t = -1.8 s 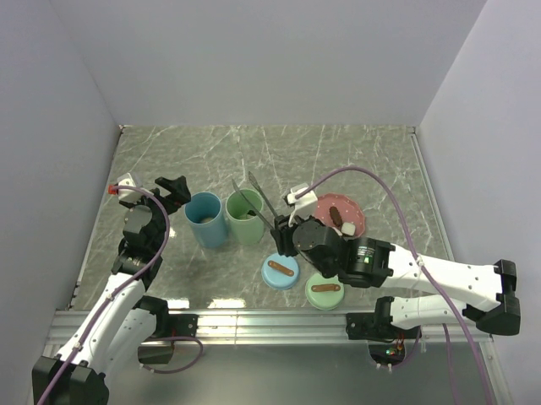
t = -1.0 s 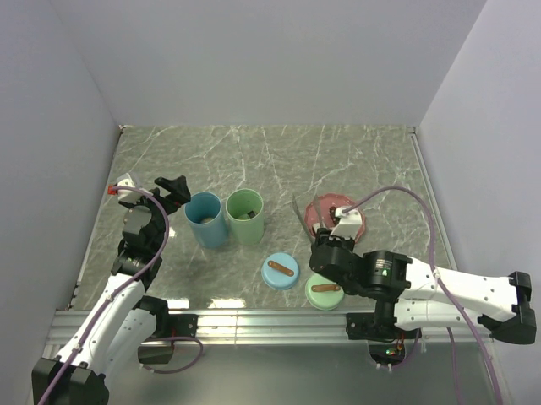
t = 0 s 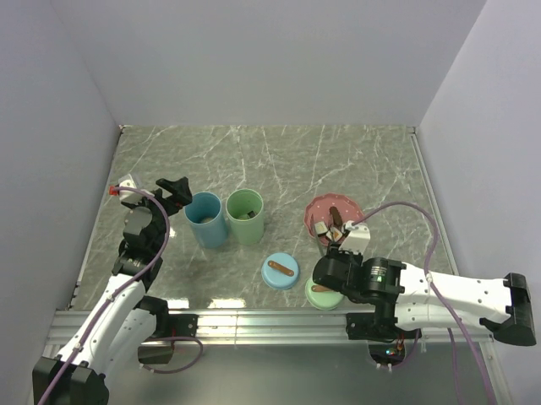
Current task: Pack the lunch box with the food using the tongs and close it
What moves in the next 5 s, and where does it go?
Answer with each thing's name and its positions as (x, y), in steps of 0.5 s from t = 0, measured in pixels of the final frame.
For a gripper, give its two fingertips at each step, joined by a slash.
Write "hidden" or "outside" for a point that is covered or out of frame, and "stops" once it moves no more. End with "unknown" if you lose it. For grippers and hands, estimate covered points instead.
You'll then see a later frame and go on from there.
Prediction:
metal tongs: (328, 246) (327, 244) (321, 234) (309, 217) (282, 206) (258, 215) (257, 217) (259, 216) (304, 206) (332, 220) (337, 234)
white-topped sushi piece: (320, 228) (320, 228) (314, 219) (301, 195) (270, 182) (241, 191) (241, 196) (243, 211) stops
robot's right gripper: (325, 263)/(337, 264) (324, 265)/(334, 266) (321, 252)/(330, 252) (312, 231)/(321, 231) (280, 217)/(289, 215) (263, 227)/(272, 223) (261, 232)/(271, 228) (260, 232)/(276, 226) (297, 217)/(314, 216) (326, 232)/(341, 234) (333, 247)/(347, 250)

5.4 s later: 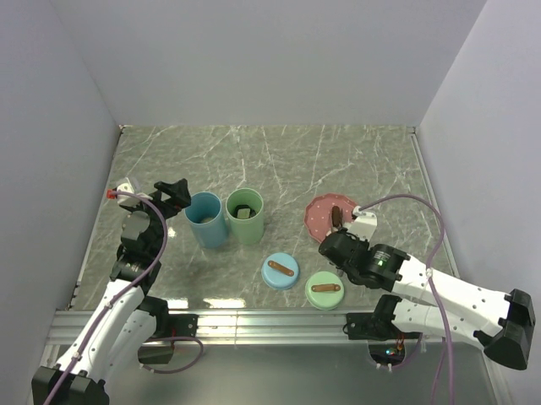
metal tongs: (337, 239) (335, 233) (315, 222) (275, 217) (247, 220) (227, 228) (225, 226) (251, 219) (310, 219) (341, 245) (347, 248)
brown sausage: (336, 216) (333, 210) (308, 196) (260, 190) (226, 192) (203, 201) hidden hidden hidden hidden hidden
robot's left gripper: (159, 190)/(183, 179) (159, 190)/(183, 179) (159, 190)/(183, 179) (153, 194)/(176, 182) (150, 198)/(174, 185) (149, 199)/(173, 185) (149, 199)/(173, 185) (150, 198)/(174, 185) (154, 197)/(178, 184) stops
robot's right gripper: (337, 251)/(345, 253) (336, 241)/(344, 243) (317, 227)/(325, 226) (276, 228)/(285, 225) (249, 237)/(257, 232) (235, 242)/(242, 236) (229, 242)/(243, 232) (250, 231)/(264, 223) (309, 233)/(324, 232) (340, 256)/(354, 259) (342, 258)/(355, 262)

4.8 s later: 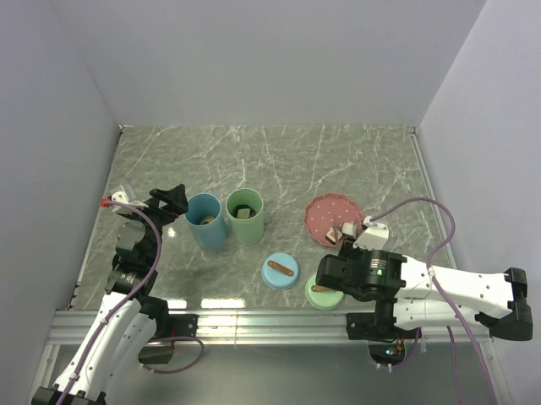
metal tongs: (347, 247) (349, 249) (348, 248) (348, 248) (348, 248) (346, 246) (331, 224) (293, 210) (260, 208) (255, 213) (272, 212)
white-topped sushi piece: (348, 229) (350, 229) (349, 230) (350, 230) (351, 230) (351, 229) (332, 203) (285, 185) (246, 184) (243, 190) hidden
robot's right gripper: (341, 257)/(354, 261) (343, 259)/(356, 263) (341, 256)/(354, 261) (346, 253)/(358, 258) (348, 258)/(361, 263) (347, 258)/(357, 261) (333, 233)/(342, 235) (294, 212)/(303, 211) (265, 225)/(275, 221) (259, 229)/(271, 224) (268, 228)/(281, 223)

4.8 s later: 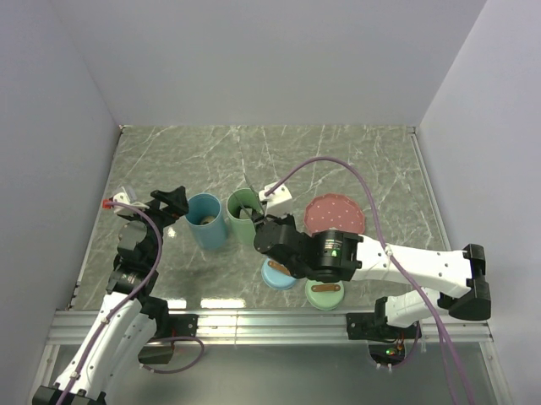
metal tongs: (255, 213) (290, 215) (319, 233) (332, 248) (333, 251) (332, 251) (329, 242) (318, 211) (288, 184) (248, 200) (229, 222)
sushi piece with orange centre: hidden (334, 235) hidden (334, 235) (334, 234) (333, 234) (331, 223) (314, 189) (278, 163) (229, 181) (207, 201)
robot's right gripper: (259, 229)/(272, 224) (293, 229)/(306, 227) (319, 247)/(333, 247) (330, 259)/(344, 261) (331, 264)/(345, 267) (332, 265)/(342, 267) (329, 253)/(339, 254) (322, 218)/(331, 220) (290, 191)/(300, 191) (250, 214)/(260, 209) (236, 230)/(245, 224)

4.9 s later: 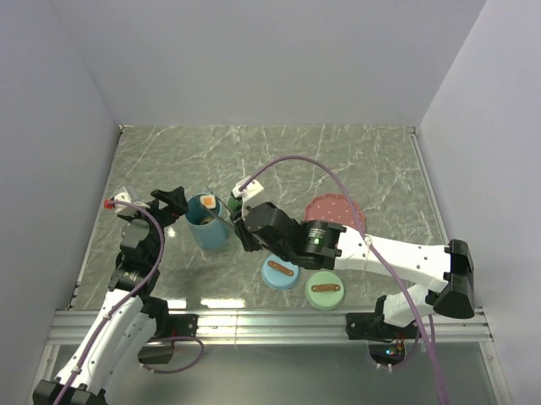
metal tongs: (230, 222) (228, 220) (227, 218) (247, 195) (317, 170) (369, 173) (387, 178) (393, 189) (397, 207) (398, 217) (401, 224)
robot's right gripper: (237, 230)/(245, 224) (233, 230)/(243, 223) (232, 228)/(243, 220) (246, 210)/(258, 204) (313, 180)/(325, 180) (362, 183)/(374, 187) (375, 192)/(386, 197) (380, 201)/(390, 206) (385, 220)/(395, 225) (384, 228)/(397, 234) (382, 228)/(399, 235)

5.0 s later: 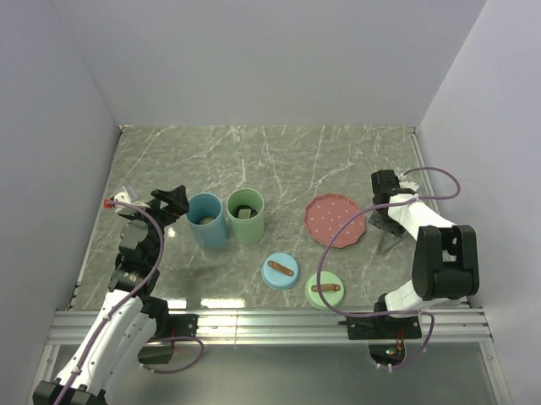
robot's right gripper: (382, 228)/(399, 235) (380, 219)/(397, 227) (350, 212)/(367, 217) (324, 253)/(337, 254) (323, 276)/(336, 277) (328, 282)/(341, 283) (327, 282)/(332, 282) (323, 286)/(333, 287) (320, 288)/(331, 289) stops

